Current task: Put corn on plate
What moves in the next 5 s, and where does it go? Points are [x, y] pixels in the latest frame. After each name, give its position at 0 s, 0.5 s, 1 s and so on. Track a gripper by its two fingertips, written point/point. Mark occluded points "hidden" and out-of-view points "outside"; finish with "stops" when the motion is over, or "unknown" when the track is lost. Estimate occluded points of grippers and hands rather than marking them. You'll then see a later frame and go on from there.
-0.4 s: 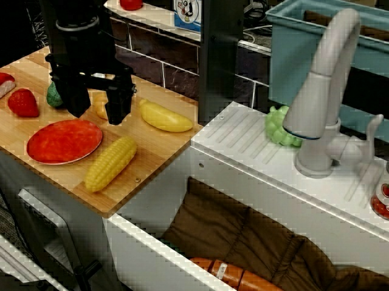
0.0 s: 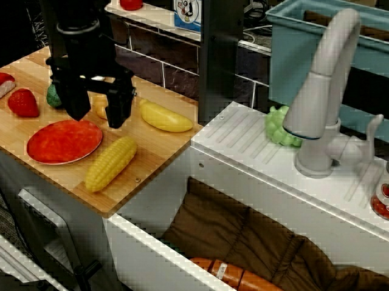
yellow corn cob: [111, 164] [111, 164] [111, 164] [112, 141] [114, 104] [117, 67] [78, 72] [45, 101] [46, 117] [54, 120] [50, 130]
black robot gripper: [78, 118]/[116, 126] [87, 131]/[123, 140] [95, 144]/[130, 154] [100, 129]/[134, 137] [102, 93]/[135, 100] [104, 58]/[136, 62] [65, 62]/[94, 67] [34, 89]/[62, 95] [37, 104]/[64, 111] [45, 109]/[72, 115] [45, 111]/[76, 116]

